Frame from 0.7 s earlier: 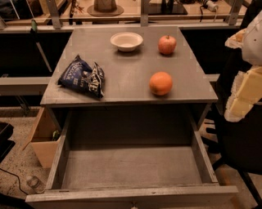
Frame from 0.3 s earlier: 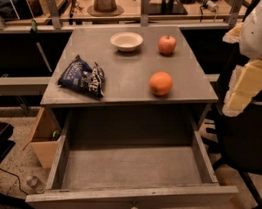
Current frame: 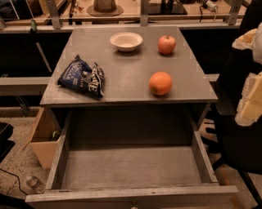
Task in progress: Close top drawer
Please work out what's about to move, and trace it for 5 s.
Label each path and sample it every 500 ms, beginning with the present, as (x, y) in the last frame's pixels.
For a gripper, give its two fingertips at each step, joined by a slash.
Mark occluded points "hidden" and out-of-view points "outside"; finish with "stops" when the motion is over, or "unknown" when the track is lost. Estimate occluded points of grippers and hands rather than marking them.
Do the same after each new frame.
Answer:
robot gripper with yellow padded fingers: (233, 45)/(242, 123) outside outside outside outside outside outside outside outside (189, 198)/(185, 207) (185, 195)/(181, 206)

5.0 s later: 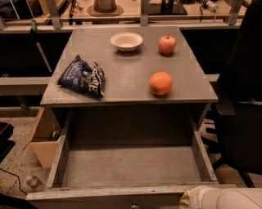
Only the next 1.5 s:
gray wooden drawer: (132, 158) (132, 151) (131, 143) (130, 132)
robot gripper with yellow padded fingers: (185, 195)/(181, 206) (180, 190)/(178, 203) (177, 180)/(175, 193) (173, 167)/(171, 181)

